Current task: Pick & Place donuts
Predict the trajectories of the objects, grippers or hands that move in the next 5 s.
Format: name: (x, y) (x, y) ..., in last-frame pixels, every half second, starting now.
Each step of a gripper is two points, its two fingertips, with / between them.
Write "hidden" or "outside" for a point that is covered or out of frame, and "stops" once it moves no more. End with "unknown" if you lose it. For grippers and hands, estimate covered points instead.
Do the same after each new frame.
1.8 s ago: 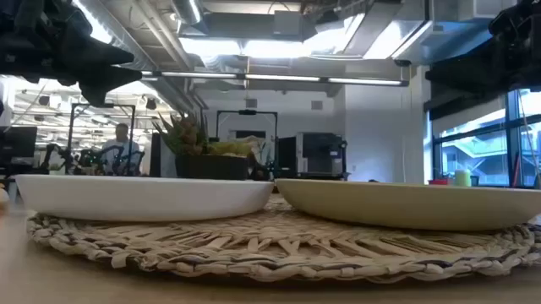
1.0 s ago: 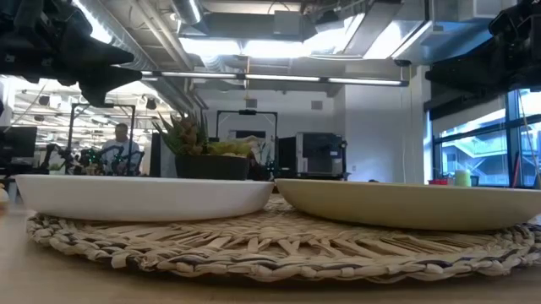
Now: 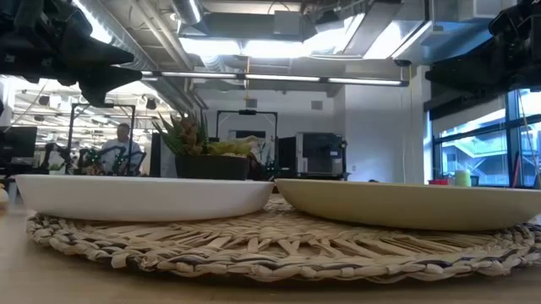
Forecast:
robot's right gripper: (431, 68)/(425, 76) (431, 68)/(425, 76) (431, 68)/(425, 76) (431, 66)/(425, 77) outside/(431, 14) (385, 60)/(387, 64) (361, 126)/(368, 126) (349, 166)/(358, 164) (349, 194)/(358, 193) (353, 194)/(355, 194) (358, 139)/(358, 139)

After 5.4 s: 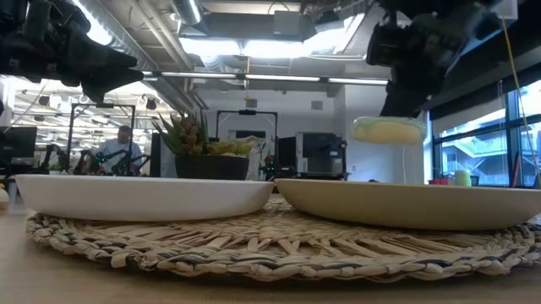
green frosted donut: (389, 130) (377, 154) (376, 184) (376, 186) stops
blue sprinkled donut: hidden hidden hidden hidden hidden hidden hidden hidden (519, 119) (456, 140) (441, 173)
robot's right gripper: (378, 123)/(378, 125) (366, 155)/(365, 156) (366, 171)/(366, 172) (354, 155)/(352, 162) (491, 124)/(478, 138) outside outside outside (507, 93)/(506, 94) (449, 97)/(449, 97) (432, 171)/(429, 171)

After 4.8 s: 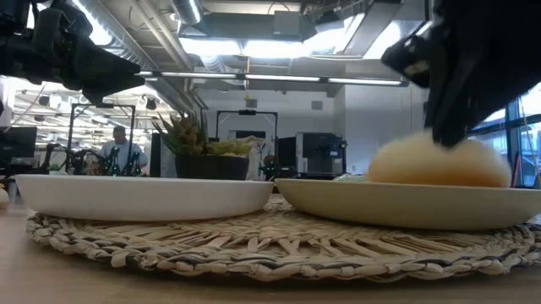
blue sprinkled donut: (440, 165) (442, 185) (441, 191) stops
pink frosted donut: hidden hidden hidden hidden hidden hidden (450, 114) (445, 158) (445, 160) stops
robot's right gripper: (432, 147)/(432, 147) (448, 166)/(432, 166) outside/(509, 110) outside outside outside (444, 120)/(443, 120) (439, 161)/(438, 161) (440, 163)/(437, 162) (449, 159)/(438, 157) (474, 107)/(460, 112)

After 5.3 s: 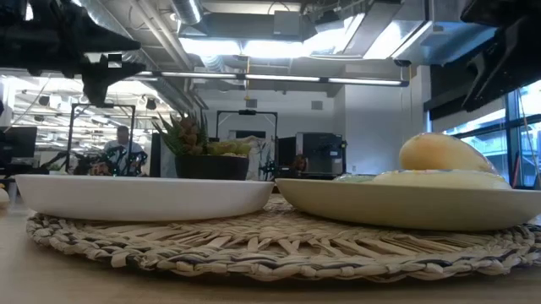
orange frosted donut: (1, 198) (1, 198) (1, 198) (1, 198) (1, 197) (1, 191) (1, 186) (45, 164) (134, 132) (143, 157) (152, 182)
robot's left gripper: (147, 66)/(141, 47) (150, 64)/(148, 46) (24, 150)/(28, 144) outside outside outside outside (8, 157)/(8, 157) (151, 145)/(151, 145) (150, 182)/(151, 183) (152, 182)/(155, 182)
robot's right gripper: (478, 100)/(465, 108) (453, 70)/(444, 82) (435, 74)/(428, 84) (425, 88)/(419, 95) (425, 93)/(419, 99) stops

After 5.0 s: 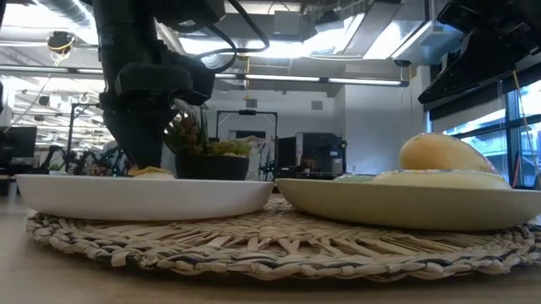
purple frosted donut: hidden hidden hidden hidden hidden hidden hidden hidden hidden (103, 127) (144, 164)
robot's left gripper: (152, 182)/(155, 182) (150, 180)/(156, 181) (136, 146)/(138, 141) (47, 128)/(52, 116) outside outside outside outside outside (126, 135)/(127, 134) (148, 170)/(149, 169)

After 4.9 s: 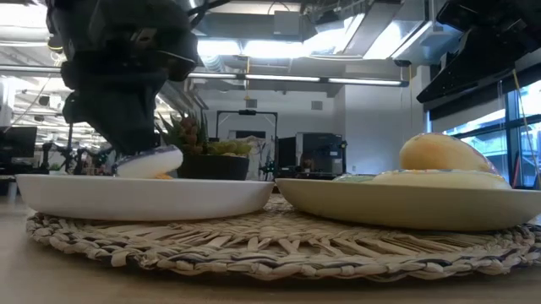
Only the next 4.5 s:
purple frosted donut: (149, 163) (131, 167) (125, 177) (123, 188) (120, 183) (118, 176) (120, 169) (124, 169) (127, 169) (130, 169)
white plate: (145, 198) (145, 198) (144, 198) (140, 198) (134, 199) stops
robot's left gripper: (150, 170)/(151, 169) (130, 175)/(132, 174) (120, 189)/(122, 189) (113, 193)/(116, 193) (103, 195)/(109, 193) (111, 181)/(122, 175) (114, 181)/(125, 174) (116, 180)/(127, 174) (121, 180)/(133, 173) (121, 180)/(134, 173)
robot's right gripper: (425, 93)/(418, 99) (425, 94)/(418, 99) (425, 94)/(418, 99) (425, 93)/(418, 99) (425, 94)/(418, 99) (418, 97)/(413, 102) (383, 39)/(372, 51) (282, 49)/(276, 60) (197, 111)/(199, 117) (143, 135)/(151, 137)

